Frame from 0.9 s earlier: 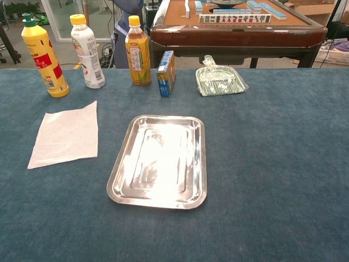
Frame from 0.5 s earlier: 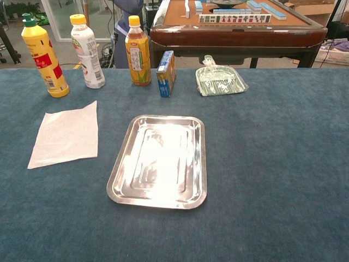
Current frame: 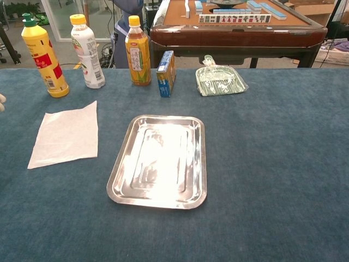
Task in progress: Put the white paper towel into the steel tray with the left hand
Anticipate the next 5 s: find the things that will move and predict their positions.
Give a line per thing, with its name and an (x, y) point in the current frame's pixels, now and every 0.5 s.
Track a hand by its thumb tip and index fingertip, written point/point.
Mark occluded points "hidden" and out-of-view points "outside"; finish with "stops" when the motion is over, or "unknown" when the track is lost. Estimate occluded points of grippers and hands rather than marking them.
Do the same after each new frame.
white paper towel: (68, 136) (68, 136) (68, 136) (68, 136) (67, 135) (66, 134) (63, 132) (61, 125) (58, 118) (63, 117) (89, 117)
left robot hand: (0, 150)/(3, 110) (26, 157)/(48, 130) (57, 156)/(78, 126) (78, 160)/(98, 132) (78, 160)/(95, 131) (76, 160)/(91, 132) (71, 157)/(83, 133) (66, 148)/(74, 131) (62, 134)/(65, 127) (69, 126)/(68, 122) (99, 116)/(98, 112)

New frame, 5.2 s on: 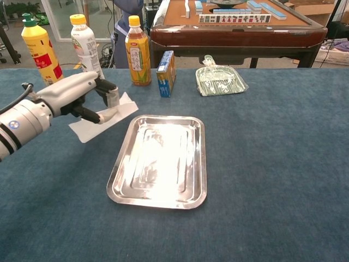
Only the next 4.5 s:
white paper towel: (104, 117) (151, 128) (165, 138) (165, 143) (163, 146) (163, 152) (162, 158) stops
left robot hand: (116, 110)/(114, 106) (162, 128)/(160, 124) (176, 150)/(173, 147) (176, 158)/(177, 154) (172, 162)/(185, 143) (168, 170)/(194, 126) (159, 163)/(185, 115) (111, 127)/(128, 81) (57, 99)/(65, 54) outside

